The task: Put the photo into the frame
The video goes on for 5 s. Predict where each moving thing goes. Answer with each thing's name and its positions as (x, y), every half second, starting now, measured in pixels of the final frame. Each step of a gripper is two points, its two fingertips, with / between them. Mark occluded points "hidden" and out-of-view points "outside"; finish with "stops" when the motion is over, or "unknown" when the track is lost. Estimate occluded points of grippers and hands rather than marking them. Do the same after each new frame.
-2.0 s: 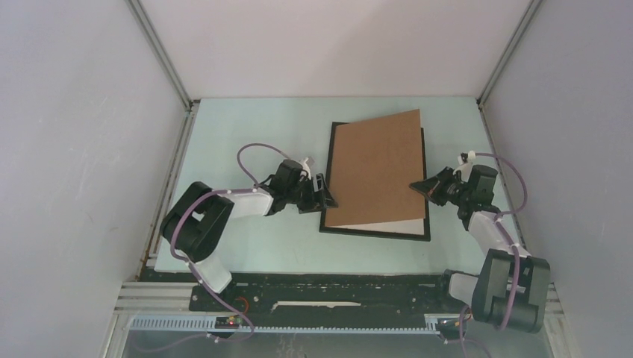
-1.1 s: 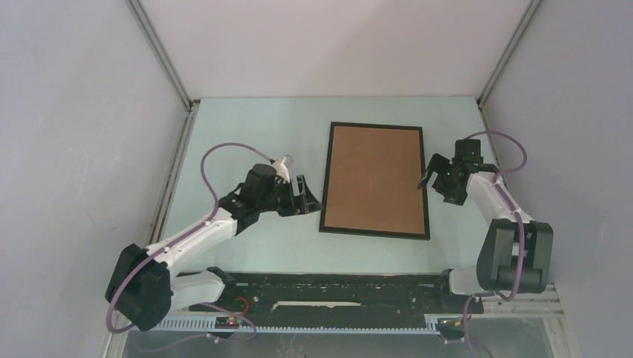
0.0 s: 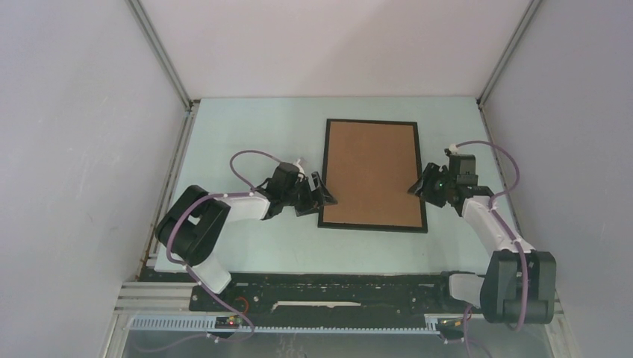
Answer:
brown backing board: (372, 174) (369, 177) (366, 181) (364, 183) (364, 183) (364, 183) (364, 183) (350, 194) (331, 208) stops
black picture frame: (372, 174) (369, 177) (366, 181) (364, 183) (364, 183) (364, 183) (364, 183) (350, 194) (331, 208) stops
robot's left gripper: (320, 209)/(336, 201) (320, 209)/(337, 201) (323, 212)/(339, 203) (288, 191)/(303, 181) (311, 142)/(316, 138) (312, 141)/(316, 139) (313, 142)/(317, 140) (308, 153)/(321, 144) (294, 158)/(311, 148) (288, 164)/(301, 156) (287, 175)/(295, 170)
robot's right gripper: (409, 191)/(420, 197) (409, 194)/(427, 204) (406, 188)/(423, 199) (412, 158)/(426, 173) (413, 134)/(418, 142) (409, 141)/(414, 148) (408, 143)/(413, 148) (399, 152)/(404, 158) (373, 188)/(386, 199) (401, 183)/(412, 193) (392, 183)/(394, 186)

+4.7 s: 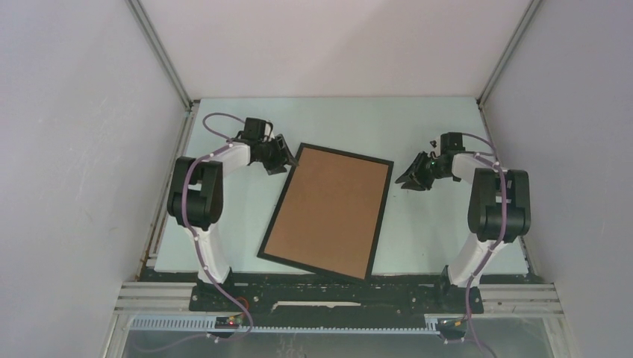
robot's right gripper: (397, 182)/(402, 186) (391, 183)/(392, 185) (387, 182)/(389, 184) (387, 182)/(389, 185) (381, 182)/(383, 184) (379, 182)/(382, 183) (376, 182)/(380, 183) (356, 174)/(368, 178) (382, 214)/(387, 217) (380, 208)/(382, 209) (387, 212)/(391, 215)

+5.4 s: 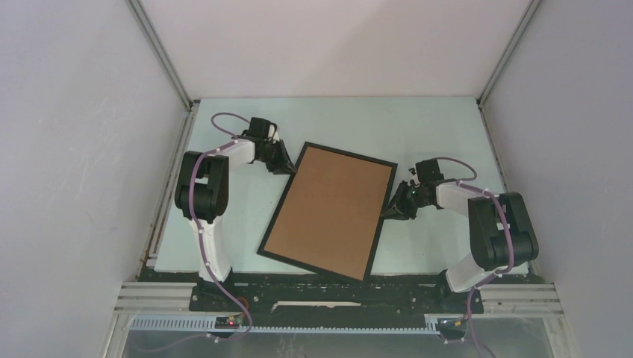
robot's left gripper: (294, 172)/(296, 171) (291, 170)/(294, 169) (290, 168)/(292, 167) (290, 168)/(292, 167) (285, 172)/(295, 166) (273, 188)/(285, 173) (277, 191)/(291, 178) (287, 203)/(298, 189) stops
robot's right gripper: (381, 215)/(384, 217) (377, 213)/(380, 215) (373, 211)/(377, 212) (373, 210)/(378, 210) (348, 174)/(354, 173) (375, 206)/(390, 210) (365, 200)/(377, 207) (382, 218)/(393, 225) (392, 234)/(396, 237) (387, 241)/(390, 243) (383, 240)/(387, 242)

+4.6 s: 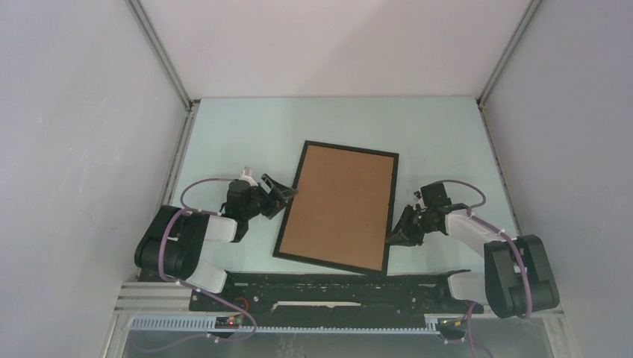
robot's left gripper: (286, 204)/(296, 191) (285, 200)/(295, 188) (285, 199)/(295, 187) (286, 198)/(295, 186) (284, 210)/(295, 197) (282, 215)/(298, 204) (319, 255)/(338, 251) (288, 211)/(309, 203) (260, 161)/(278, 148) (270, 168)/(284, 156) (272, 168)/(285, 156)
robot's right gripper: (386, 240)/(389, 243) (382, 239)/(385, 241) (382, 238)/(385, 238) (376, 229)/(381, 227) (383, 198)/(399, 203) (376, 198)/(389, 204) (344, 142)/(358, 146) (394, 168)/(407, 176) (399, 210)/(404, 215) (401, 210)/(403, 213) (401, 201)/(403, 203)

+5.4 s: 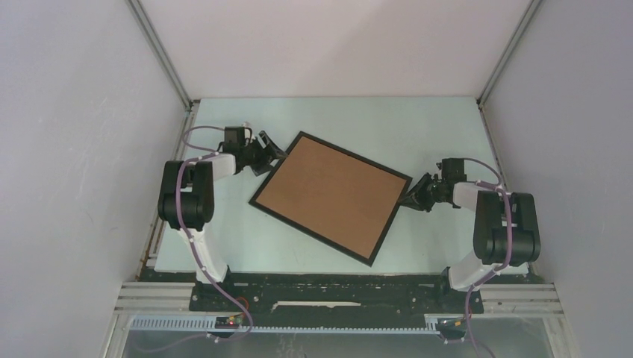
robot's left gripper: (275, 167)/(287, 155) (271, 163)/(283, 152) (268, 163)/(280, 152) (272, 182)/(284, 170) (269, 195)/(282, 181) (261, 193)/(274, 178) (268, 198)/(280, 183) stops
robot's right gripper: (398, 201)/(400, 203) (390, 197)/(393, 199) (386, 195)/(390, 195) (370, 173)/(383, 176) (393, 213)/(406, 222) (379, 190)/(392, 198) (395, 206)/(402, 211) (407, 210)/(411, 214) (402, 213)/(405, 217) (400, 209)/(404, 212) (394, 205)/(399, 207)

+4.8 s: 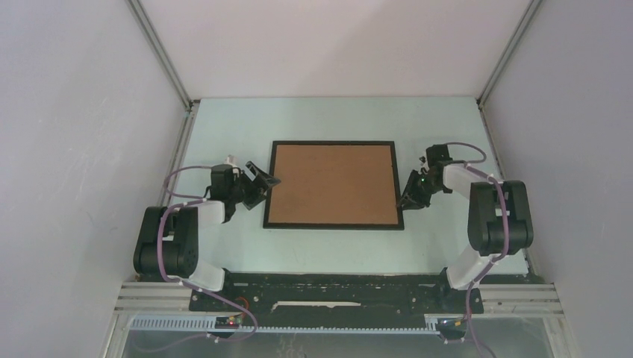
brown backing board: (333, 184) (331, 182) (334, 182) (336, 182) (327, 179) (324, 198) stops
black picture frame: (333, 184) (331, 182) (334, 182) (336, 182) (327, 179) (324, 198) stops
robot's left gripper: (267, 195)/(279, 181) (264, 193)/(277, 179) (265, 194)/(277, 179) (271, 201)/(283, 185) (283, 218)/(299, 206) (281, 221)/(302, 214) (275, 166)/(290, 154) (284, 167)/(296, 157) stops
robot's right gripper: (396, 206)/(400, 208) (391, 206)/(396, 206) (357, 201)/(373, 198) (391, 195)/(408, 205) (379, 157)/(396, 162) (384, 151)/(400, 157) (392, 189)/(395, 193) (385, 191)/(388, 195) (387, 188)/(390, 191) stops

